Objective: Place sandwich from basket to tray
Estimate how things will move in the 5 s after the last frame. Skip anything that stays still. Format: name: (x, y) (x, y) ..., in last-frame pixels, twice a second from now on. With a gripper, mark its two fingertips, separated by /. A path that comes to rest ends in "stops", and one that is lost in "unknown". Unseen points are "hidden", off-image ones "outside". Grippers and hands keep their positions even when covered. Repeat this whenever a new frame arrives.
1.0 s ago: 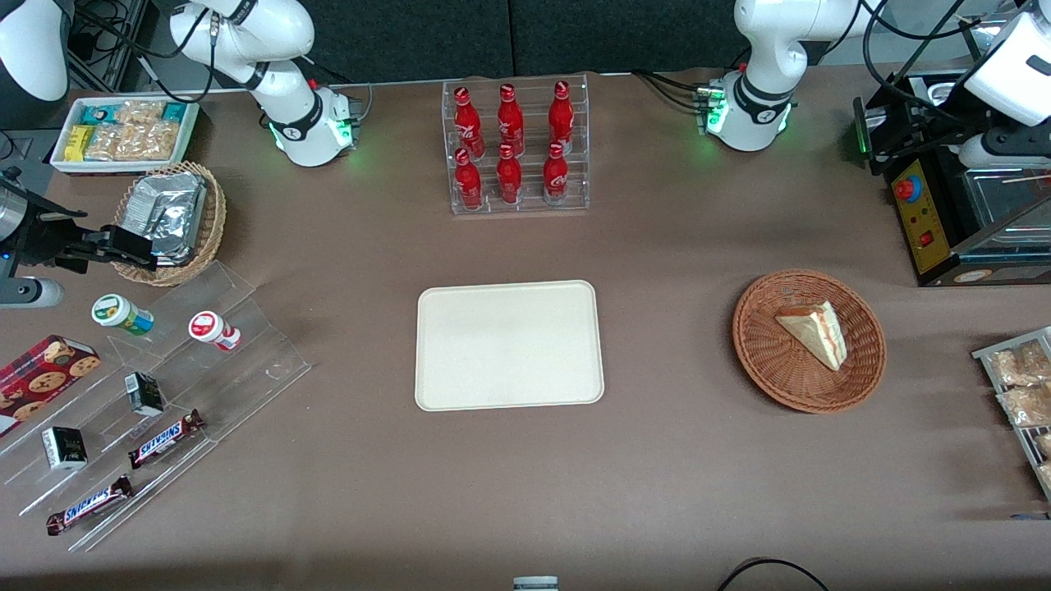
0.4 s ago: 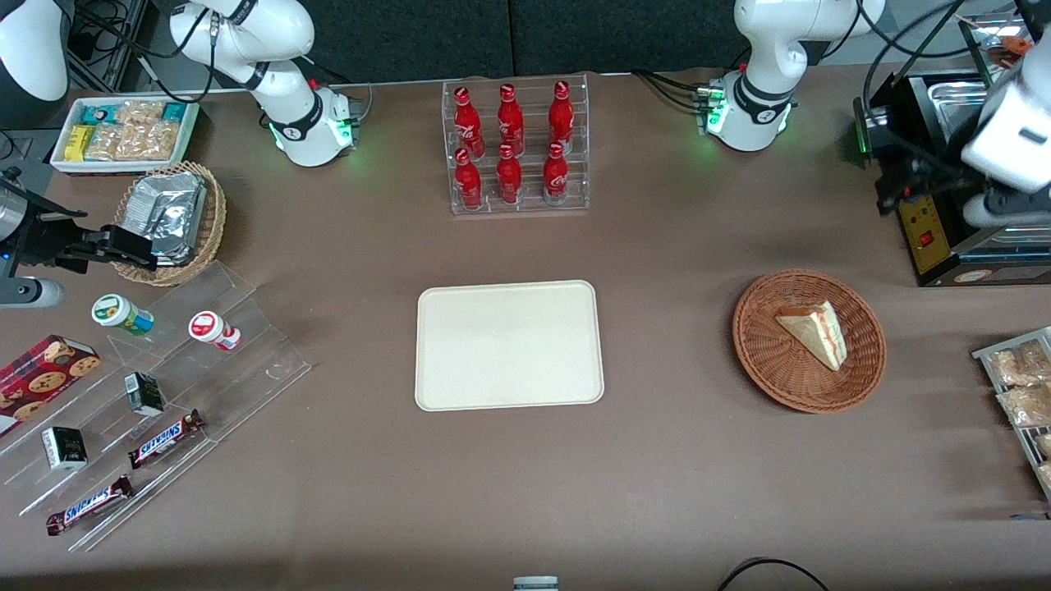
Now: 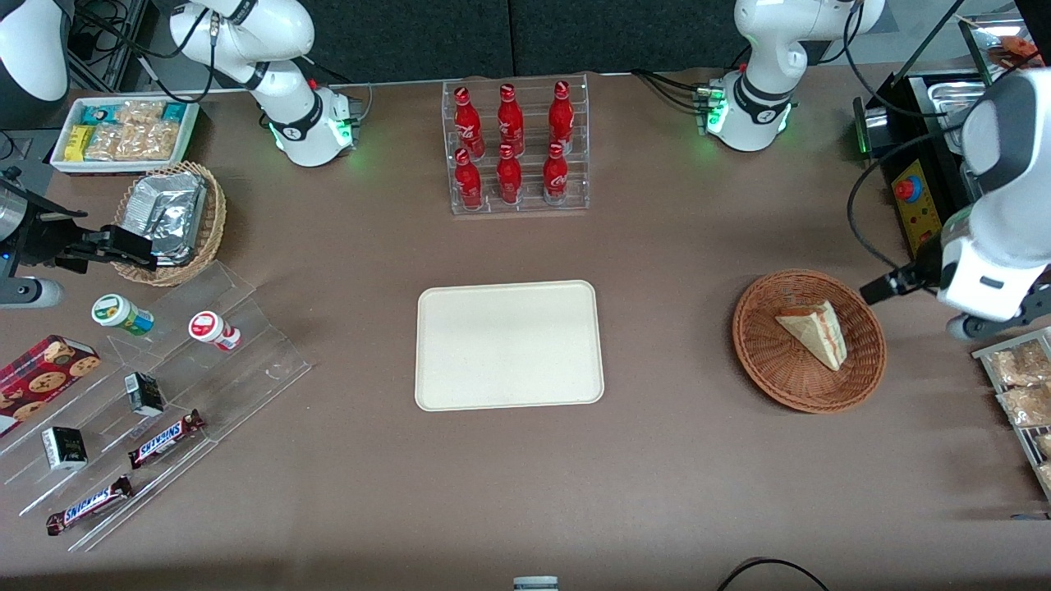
triangular sandwich: (816, 332) (816, 332) (816, 332) (816, 332) (816, 332) (818, 332) (791, 325) (737, 313) (613, 322) (554, 328) (537, 328)
gripper: (868, 297)/(923, 276) (829, 335)/(868, 307) (827, 345)/(858, 313) (812, 334)/(842, 302) (802, 331)/(830, 301) (815, 326)/(825, 313) (813, 308)/(818, 303) (741, 287)/(748, 283) (606, 289)/(614, 287) (551, 302)/(558, 301) (536, 305)/(542, 305)

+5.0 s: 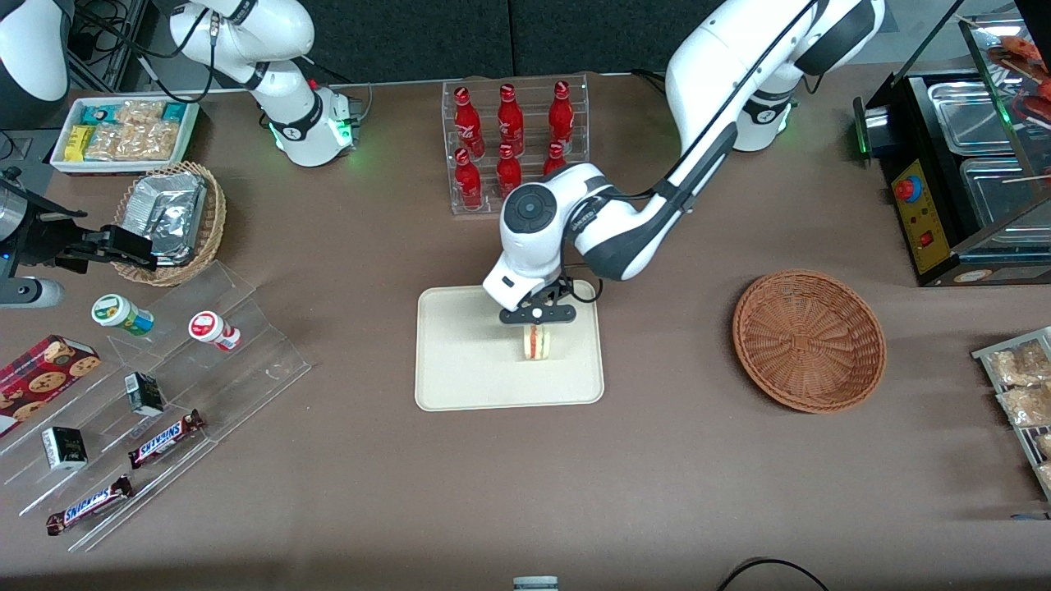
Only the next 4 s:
gripper: (535, 305)/(541, 304) (536, 305)/(542, 304) (542, 310)/(548, 309) (528, 313)/(563, 307) (563, 284)/(616, 266) (664, 253)/(723, 226) (773, 220)/(840, 201) (883, 179)/(955, 172) (888, 162)/(960, 158)

